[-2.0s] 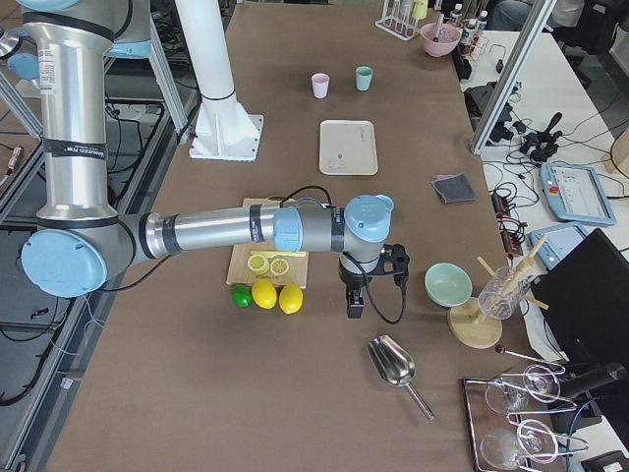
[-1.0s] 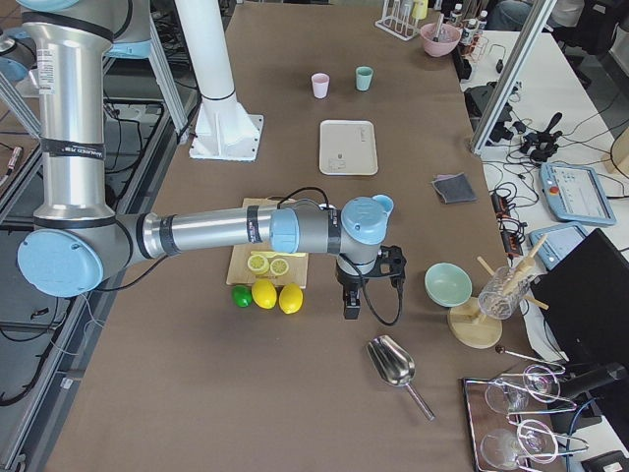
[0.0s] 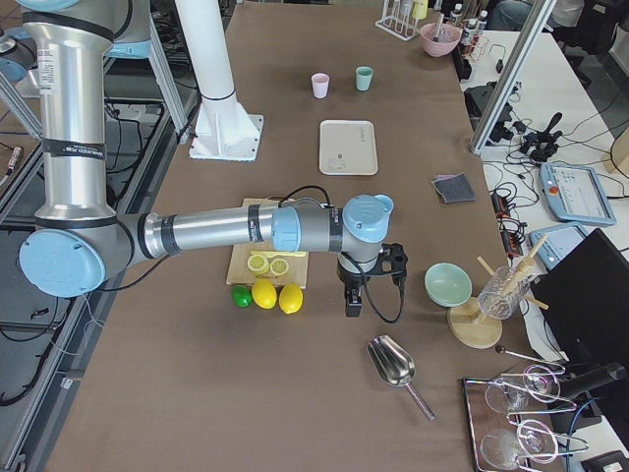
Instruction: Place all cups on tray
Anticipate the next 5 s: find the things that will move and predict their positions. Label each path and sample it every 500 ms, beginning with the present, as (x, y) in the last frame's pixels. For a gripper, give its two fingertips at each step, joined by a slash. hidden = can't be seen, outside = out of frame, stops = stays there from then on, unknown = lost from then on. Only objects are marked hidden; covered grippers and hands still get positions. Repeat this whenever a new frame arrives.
white cup: hidden hidden hidden hidden (325, 219) (325, 219) (325, 219) (326, 216) (327, 207) (332, 191) (342, 165)
robot's left gripper: outside outside outside outside outside outside outside outside outside outside (361, 10)/(360, 15)
robot's right gripper: (348, 277)/(349, 310) (349, 276)/(350, 309) (354, 260)/(358, 292) (361, 233)/(366, 262) (352, 212)/(357, 239) (339, 202)/(341, 226) (327, 209)/(328, 232) (321, 222)/(322, 238) (323, 218)/(323, 218) (334, 194)/(334, 195) (340, 168)/(340, 169)

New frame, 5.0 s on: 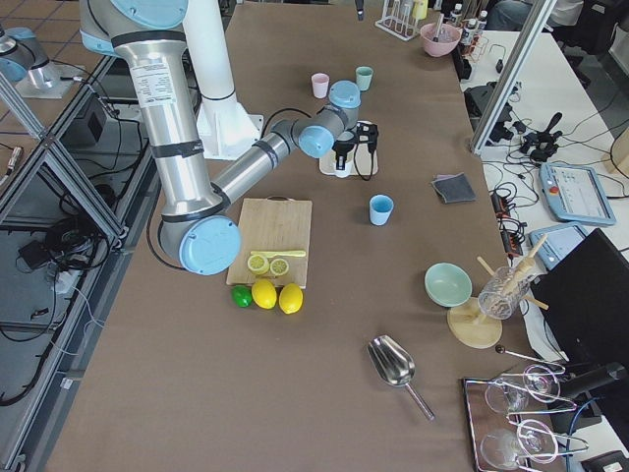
white cup: (342, 165) (341, 155) (340, 151) (339, 151) (339, 152) (340, 153) (341, 154) (341, 154) (341, 154) (341, 154) hidden
pink cup: (320, 86) (320, 86) (320, 86) (320, 86) (320, 86) (320, 86) (320, 86) (320, 86) (321, 85) (322, 85) (329, 98)
robot's left gripper: (361, 10)/(360, 15) (350, 30)/(350, 36) (341, 47)/(340, 53) (333, 57)/(332, 64) (330, 60)/(329, 67) (329, 61)/(327, 68) (326, 65)/(324, 73) (322, 72)/(320, 77) (321, 76)/(321, 77) (327, 80)/(327, 80) (335, 92)/(335, 92)
robot's right gripper: (340, 168)/(340, 169) (338, 154)/(338, 154) (341, 149)/(341, 150) (341, 151)/(341, 152) (338, 154)/(338, 155) (340, 157)/(340, 158) (340, 146)/(340, 158) (346, 134)/(345, 153) (357, 133)/(355, 153) (368, 145)/(368, 166) (373, 167)/(375, 188)

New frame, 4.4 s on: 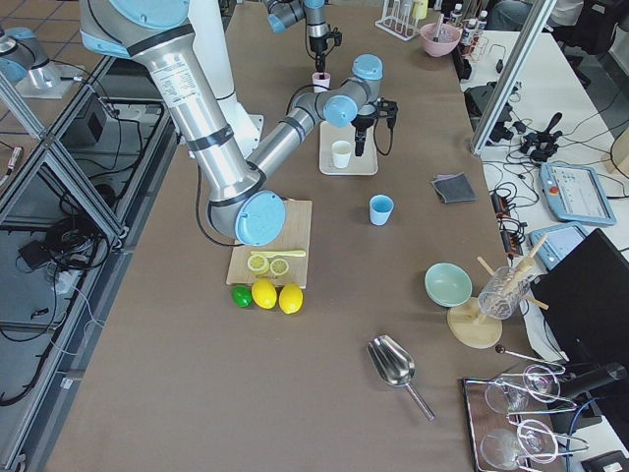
blue cup: (380, 209) (380, 209) (380, 209) (380, 209) (380, 209) (380, 209) (380, 209) (380, 209) (382, 197) (384, 182) (383, 168)
pink cup: (321, 84) (328, 96) (335, 108) (337, 117) (333, 122) (332, 123) (332, 123) (332, 123) (332, 123) (332, 123) hidden
robot's left gripper: (325, 78)/(325, 78) (334, 90)/(334, 90) (339, 101)/(339, 101) (335, 109)/(335, 110) (332, 114)/(332, 114) (334, 110)/(333, 116) (335, 104)/(334, 116) (338, 100)/(337, 112) (347, 88)/(346, 99) (366, 66)/(365, 76) (384, 45)/(380, 56)
robot's right gripper: (366, 142)/(366, 163) (373, 163)/(375, 184) (376, 182)/(378, 203) (376, 195)/(378, 217) (375, 204)/(376, 225) (380, 206)/(382, 227) (382, 211)/(384, 232) (377, 213)/(380, 230) (379, 214)/(379, 215) (383, 195)/(383, 196) (384, 169)/(384, 170)

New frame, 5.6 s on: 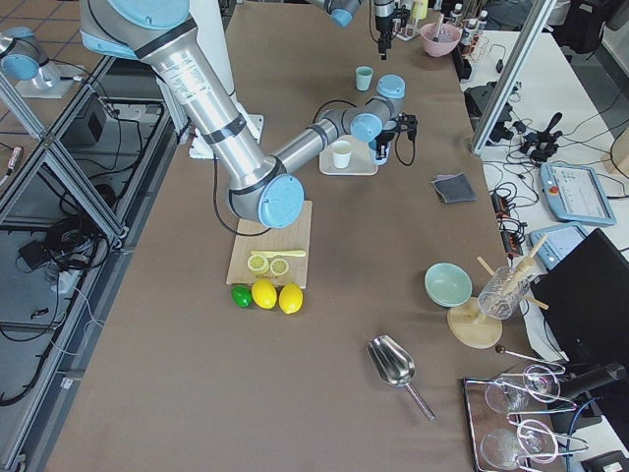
blue cup: (379, 151) (371, 152) stops
green cup: (364, 79) (364, 79) (364, 79) (364, 79) (364, 79) (364, 79) (364, 79) (369, 79) (370, 84) (360, 100) (358, 111)
robot's left gripper: (388, 45)/(383, 56) (385, 48)/(380, 58) (381, 47)/(376, 56) (378, 48)/(373, 58) (374, 51)/(369, 61) (367, 58)/(363, 67) (364, 66)/(363, 68) (369, 68)/(369, 68) (372, 73)/(372, 73) (361, 88)/(361, 88) (356, 102)/(356, 102)
robot's right gripper: (376, 156)/(376, 157) (366, 157)/(366, 157) (363, 159)/(363, 160) (368, 146)/(368, 158) (379, 132)/(379, 151) (390, 128)/(389, 149) (400, 135)/(398, 157) (400, 167)/(399, 192) (385, 211)/(386, 237) (379, 234)/(380, 261) (374, 249)/(376, 276)

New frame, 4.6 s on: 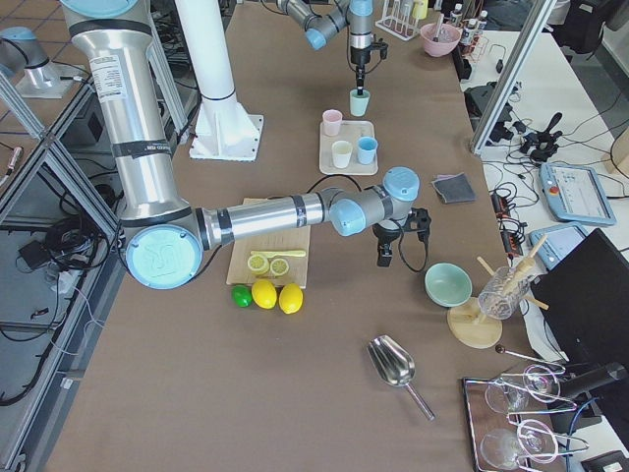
green cup: (359, 102) (358, 113) (358, 120) stops
robot's left gripper: (359, 91)/(359, 91) (357, 104)/(357, 104) (356, 109)/(356, 109) (358, 109)/(357, 113) (369, 90)/(367, 99) (380, 51)/(377, 60) (383, 25)/(381, 34) (377, 16)/(375, 27) outside/(363, 5) outside outside
robot's right gripper: (379, 236)/(380, 263) (373, 251)/(375, 278) (366, 262)/(367, 290) (368, 262)/(368, 290) (373, 262)/(372, 291) (374, 275)/(374, 306) (379, 284)/(379, 316) (376, 266)/(373, 299) (358, 269)/(353, 302) (355, 275)/(349, 308) (356, 274)/(350, 308)

